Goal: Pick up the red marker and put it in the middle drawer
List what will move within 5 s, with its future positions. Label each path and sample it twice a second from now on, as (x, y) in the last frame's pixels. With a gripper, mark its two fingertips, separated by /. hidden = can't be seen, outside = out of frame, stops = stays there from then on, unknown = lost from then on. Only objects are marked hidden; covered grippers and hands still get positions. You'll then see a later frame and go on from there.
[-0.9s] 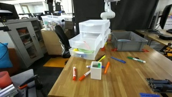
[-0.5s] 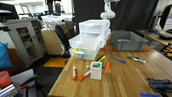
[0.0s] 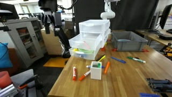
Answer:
gripper: (58, 36)/(49, 34) (58, 41)/(48, 39) (60, 45)/(49, 43) (64, 55)/(52, 54) (66, 59)/(54, 58) (66, 60)/(54, 58) (71, 64)/(60, 63) (77, 68)/(66, 67) (79, 74)/(69, 73) (77, 73)/(72, 73) (74, 73)/(72, 73)

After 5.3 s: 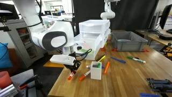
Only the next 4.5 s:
red marker: (72, 74) (72, 65) (76, 42) (76, 29) (76, 31) (79, 37) (84, 42) (88, 46) stops
gripper: (75, 73)/(73, 72) (73, 66)/(71, 66) (80, 40)/(78, 41) (76, 25)/(74, 27) (78, 30)/(77, 32) (85, 37)/(83, 38) (97, 39)/(93, 41) (97, 31)/(89, 36) (92, 28)/(84, 33) (87, 29)/(78, 33)

